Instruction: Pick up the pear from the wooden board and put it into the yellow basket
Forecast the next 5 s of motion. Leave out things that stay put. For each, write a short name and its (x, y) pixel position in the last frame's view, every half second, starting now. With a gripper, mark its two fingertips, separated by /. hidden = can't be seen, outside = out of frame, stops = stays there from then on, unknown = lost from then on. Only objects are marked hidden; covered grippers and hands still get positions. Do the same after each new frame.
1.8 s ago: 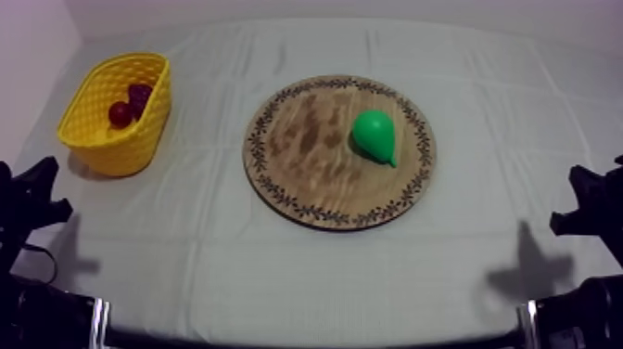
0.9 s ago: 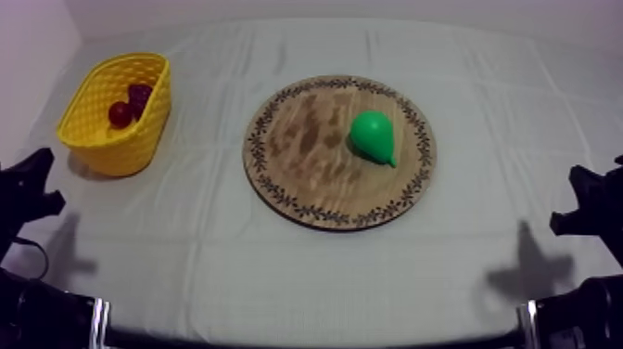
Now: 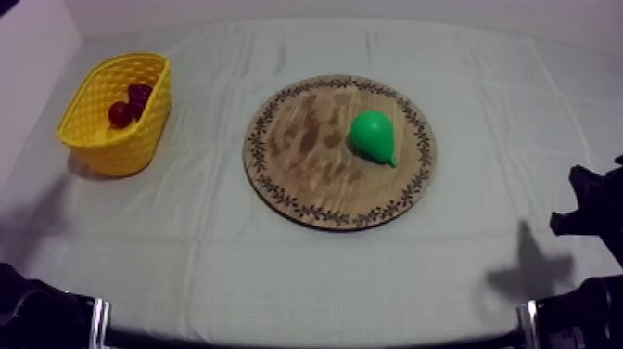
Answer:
robot's left gripper: (24, 0)/(24, 0) outside outside outside (348, 39)/(353, 39) (311, 55)/(382, 57) (312, 81)/(384, 85) (327, 105)/(394, 111) (337, 108)/(400, 117) (342, 119)/(392, 136) (345, 124)/(385, 138)

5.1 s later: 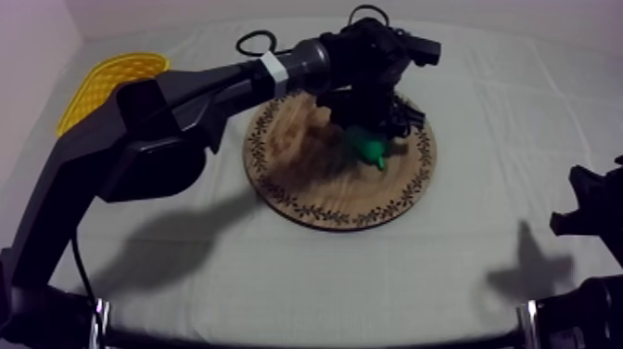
green toy pear: (367, 139) (354, 102) (253, 81) (151, 59) (92, 93) (117, 115) (129, 125) stops
robot's left gripper: (346, 122)/(385, 136) (332, 87)/(373, 98) (243, 35)/(287, 41) (125, 23)/(165, 24) (85, 88)/(122, 89) (81, 94)/(125, 92) (69, 78)/(122, 69) (66, 54)/(78, 51) (39, 71)/(39, 71) (43, 128)/(43, 128) (43, 149)/(43, 149)

